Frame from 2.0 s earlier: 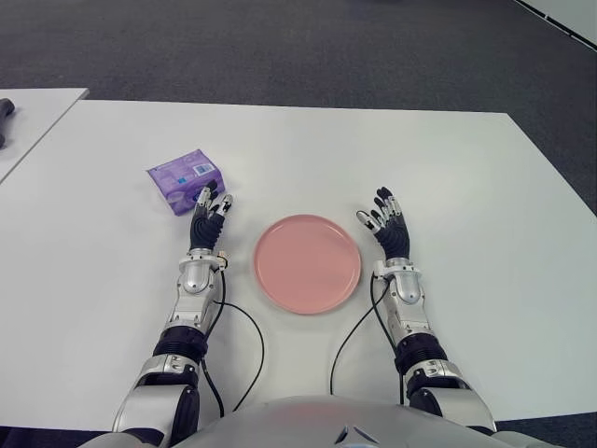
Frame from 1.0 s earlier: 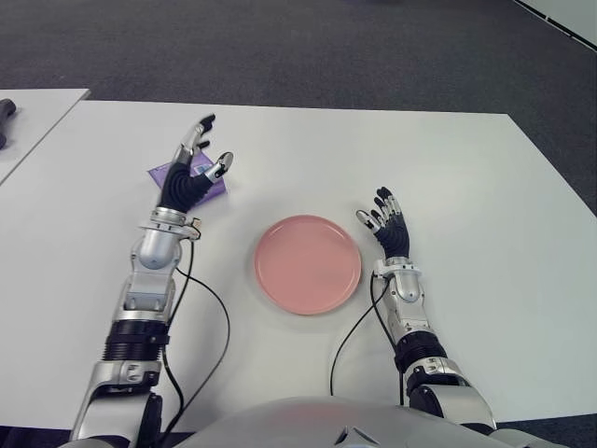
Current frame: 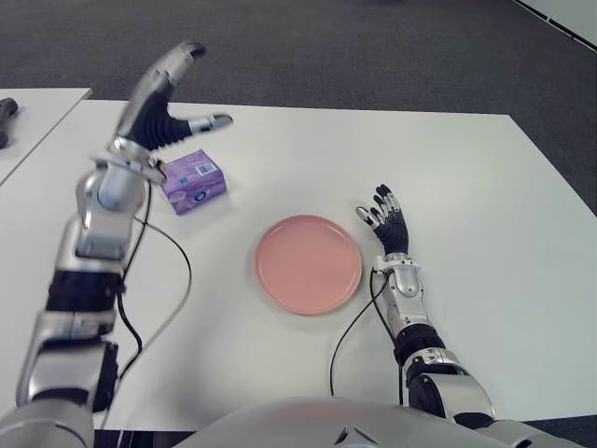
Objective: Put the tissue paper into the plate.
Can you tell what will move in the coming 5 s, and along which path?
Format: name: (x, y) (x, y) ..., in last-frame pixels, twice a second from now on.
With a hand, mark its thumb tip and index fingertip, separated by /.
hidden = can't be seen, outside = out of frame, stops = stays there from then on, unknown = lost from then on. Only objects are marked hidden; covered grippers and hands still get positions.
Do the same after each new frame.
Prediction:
left robot hand: (230, 119)/(203, 49) (230, 110)/(199, 55) (232, 139)/(205, 100) (233, 163)/(209, 129) (235, 167)/(212, 135) (229, 166)/(206, 133) (220, 152)/(195, 115) (212, 148)/(185, 111) (203, 161)/(178, 126) (206, 168)/(181, 135) (211, 174)/(186, 143)

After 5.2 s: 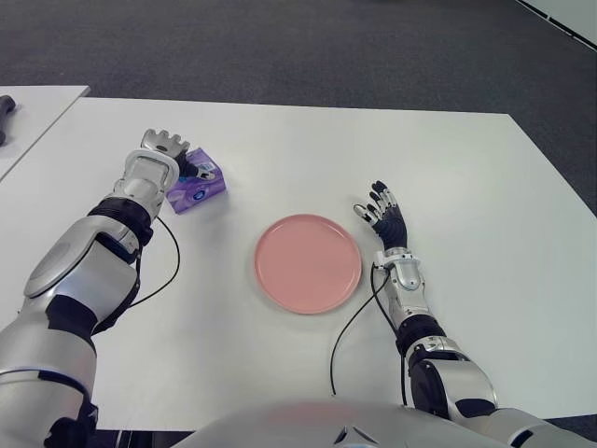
purple tissue pack: (188, 181) (188, 181) (188, 181) (188, 182) (189, 182) (189, 183) (192, 184) (195, 185) (200, 187) (204, 189) (205, 189)
left robot hand: (214, 176)/(188, 147) (215, 176)/(189, 146) (215, 178)/(189, 149) (215, 189)/(191, 158) (216, 192)/(193, 161) (217, 194)/(194, 163) (217, 197)/(197, 164) (216, 200)/(200, 165) (218, 200)/(207, 165) (223, 202)/(211, 166) (224, 202)/(212, 166)
right robot hand: (354, 206)/(378, 182) (354, 207)/(377, 182) (354, 208)/(376, 182) (354, 210)/(377, 183) (357, 210)/(379, 183) (359, 209)/(381, 183) (360, 211)/(382, 183) (361, 214)/(382, 184) stops

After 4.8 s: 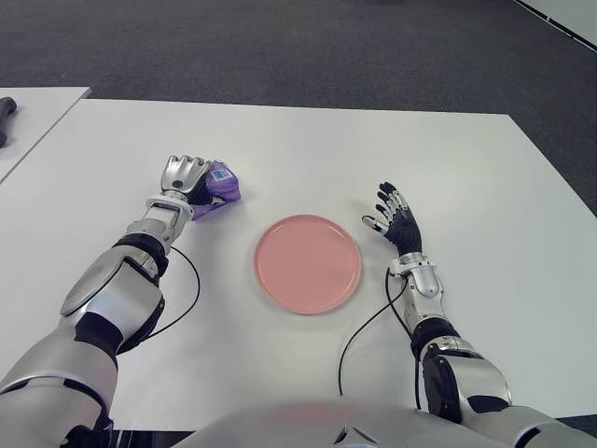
purple tissue pack: (205, 189) (205, 189) (206, 188) (237, 143) (277, 145) (304, 178) (301, 218) (296, 234) (296, 240) (300, 246) (305, 259)
left robot hand: (224, 202)/(212, 166) (224, 202)/(212, 166) (226, 199)/(214, 163) (258, 159)/(242, 115) (296, 165)/(288, 115) (312, 201)/(320, 151) (308, 240)/(323, 193) (303, 254)/(320, 209) (301, 259)/(319, 215) (305, 265)/(322, 220) (315, 281)/(331, 212)
right robot hand: (363, 218)/(385, 184) (362, 218)/(385, 184) (362, 218)/(385, 184) (363, 217)/(385, 183) (364, 216)/(386, 182) (367, 215)/(388, 183) (371, 212)/(390, 182) stops

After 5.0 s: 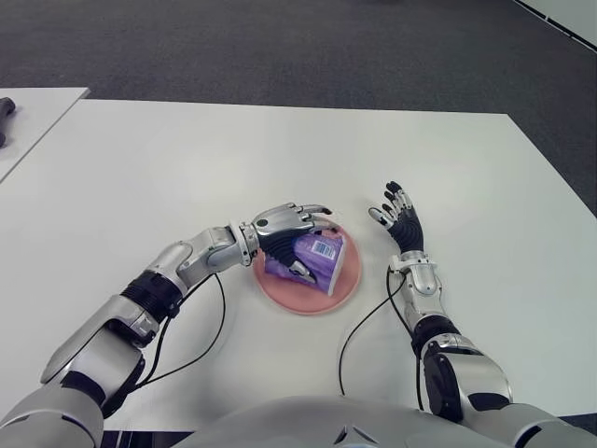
purple tissue pack: (305, 259) (306, 260) (309, 260) (315, 262) stops
left robot hand: (315, 281)/(331, 212) (316, 282)/(333, 210) (318, 277)/(333, 206) (317, 255)/(331, 188) (314, 229)/(335, 173) (315, 212)/(331, 157) (301, 186)/(309, 135) (268, 120)/(264, 84) (246, 125)/(237, 100) (251, 163)/(238, 140) (256, 184)/(242, 163)

